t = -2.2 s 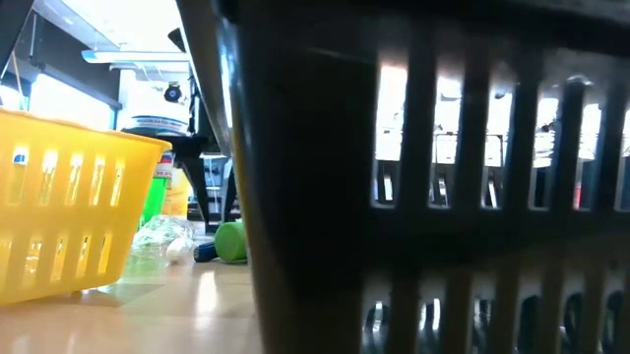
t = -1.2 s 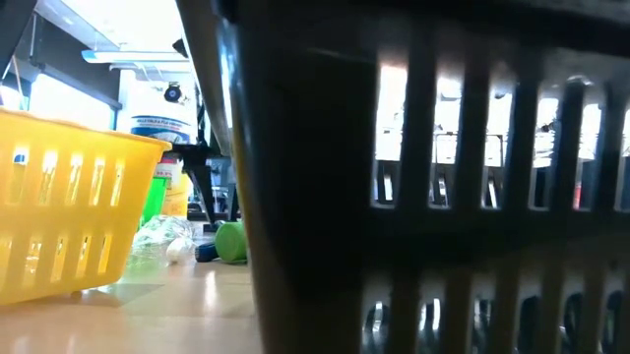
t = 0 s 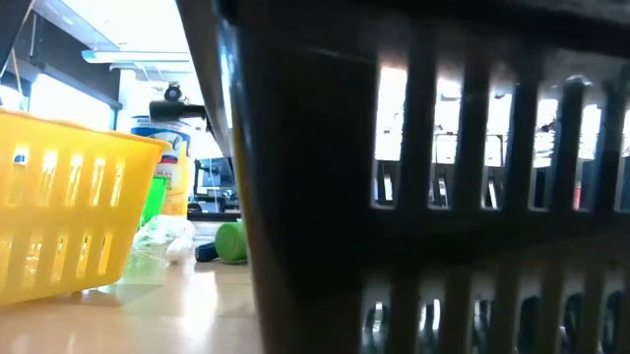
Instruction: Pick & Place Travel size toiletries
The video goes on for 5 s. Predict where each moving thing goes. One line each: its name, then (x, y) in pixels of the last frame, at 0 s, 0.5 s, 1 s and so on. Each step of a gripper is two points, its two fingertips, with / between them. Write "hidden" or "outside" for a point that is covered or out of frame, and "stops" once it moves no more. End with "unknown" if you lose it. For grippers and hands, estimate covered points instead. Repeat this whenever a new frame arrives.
robot's left gripper: (245, 179)/(242, 180) (264, 88)/(260, 89) (210, 60)/(206, 60) (141, 138)/(136, 138) (118, 190)/(112, 190) (110, 208)/(105, 208) (141, 191)/(107, 196) (183, 55)/(161, 52) outside (165, 40)/(165, 40) (159, 60)/(159, 60)

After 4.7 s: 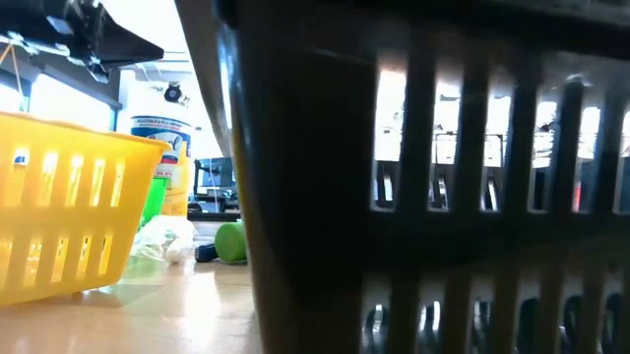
plastic-wrapped teal toothbrush: (165, 240) (165, 240) (165, 240) (165, 240) (165, 240) (165, 240) (165, 240) (165, 240) (169, 239) (178, 236) (202, 209)
dark blue razor: (217, 251) (217, 251) (217, 251) (217, 251) (217, 251) (217, 251) (217, 251) (217, 251) (210, 251) (202, 251) (197, 252)
robot's left gripper: (166, 52)/(166, 52) (157, 71)/(157, 71) (157, 89)/(157, 89) (158, 88)/(158, 88) (160, 81)/(160, 81) (160, 81)/(160, 81) (158, 89)/(158, 89) (157, 93)/(157, 93) stops
robot's right gripper: (455, 57)/(455, 57) (447, 85)/(446, 85) (429, 120)/(429, 120) (413, 132)/(412, 133) (337, 134)/(336, 134) (269, 167)/(262, 163) (265, 217)/(252, 205) (263, 237)/(244, 224) (265, 255)/(244, 242) (255, 256)/(250, 253) (255, 235)/(254, 234)

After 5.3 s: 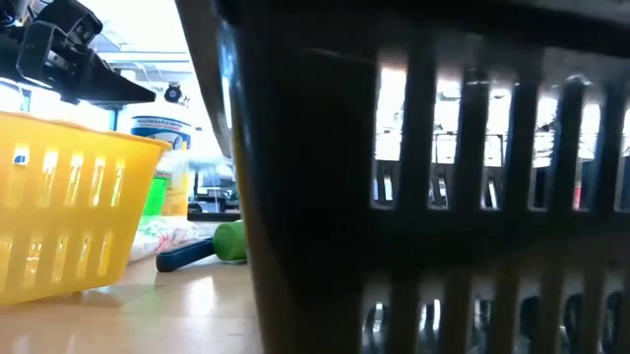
plastic-wrapped teal toothbrush: (222, 171) (153, 57) (162, 24) (171, 51) (192, 58) (192, 40) (189, 30) (181, 32) (174, 34) (123, 40) (61, 40)
robot's left gripper: (156, 97)/(156, 97) (156, 97)/(156, 97) (154, 96)/(154, 96) (166, 40)/(165, 39) (194, 34)/(180, 5) (198, 23)/outside (200, 46)/(195, 23) (194, 43)/(193, 41) (200, 45)/(200, 43) (139, 58)/(136, 57) (44, 61)/(36, 59)
robot's right gripper: (253, 188)/(252, 188) (230, 127)/(229, 126) (225, 97)/(225, 96) (256, 100)/(256, 99) (239, 53)/(238, 52) (234, 47)/(233, 46) (229, 37)/(228, 36) (227, 38)/(226, 36) (252, 11)/outside outside outside

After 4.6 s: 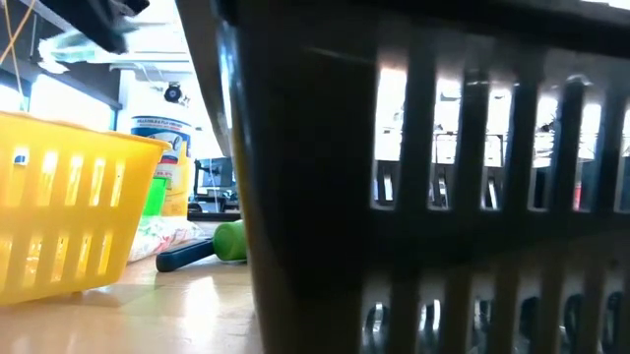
plastic-wrapped teal toothbrush: (110, 41) (49, 39) (34, 71) (25, 103) (25, 143) (27, 178) (33, 235) (34, 249) stops
robot's left gripper: (119, 52)/(115, 51) (26, 76)/(16, 73) outside outside outside outside outside outside outside (217, 19)/(217, 19) (198, 62)/(198, 62)
robot's right gripper: outside outside outside (453, 15)/(453, 15) (453, 15)/(453, 15) (454, 14)/(453, 15) (453, 14)/(453, 15) (453, 15)/(453, 15) (453, 14)/(453, 15) (447, 29)/(447, 29) (446, 40)/(446, 41)

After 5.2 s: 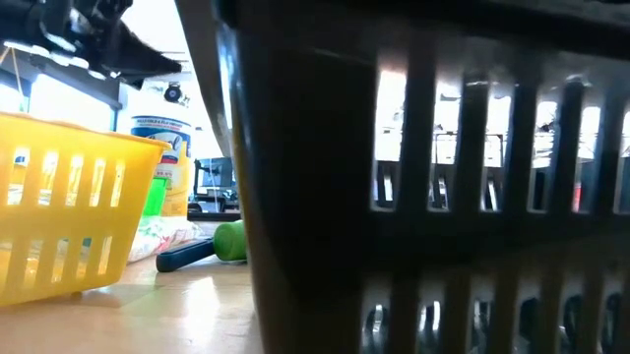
robot's left gripper: (182, 71)/(182, 71) (173, 112)/(173, 112) (172, 116)/(172, 116) (173, 115)/(173, 115) (172, 117)/(172, 117) (172, 117)/(172, 117) (172, 117)/(172, 117) (171, 119)/(171, 119) stops
robot's right gripper: (447, 41)/(447, 41) (441, 65)/(441, 65) (429, 92)/(429, 92) (362, 154)/(362, 154) (341, 233)/(324, 209) (334, 254)/(322, 231) (325, 248)/(317, 236) (310, 196)/(310, 196) outside outside (505, 7)/(505, 7)

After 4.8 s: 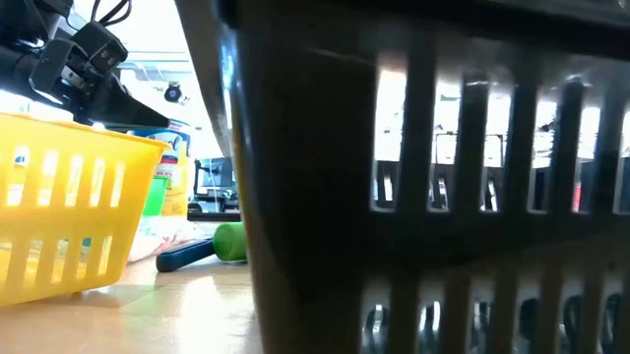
translucent white toiletry packet: hidden hidden hidden hidden (418, 39) (443, 93) (480, 134) (469, 154) (463, 161) (494, 170) (502, 172)
robot's right gripper: outside (511, 18)/(511, 18) (503, 2)/(503, 2) (468, 1)/(468, 1) outside outside (508, 26)/(507, 26) (474, 87)/(470, 90) (550, 38)/(466, 98) outside/(535, 63) outside

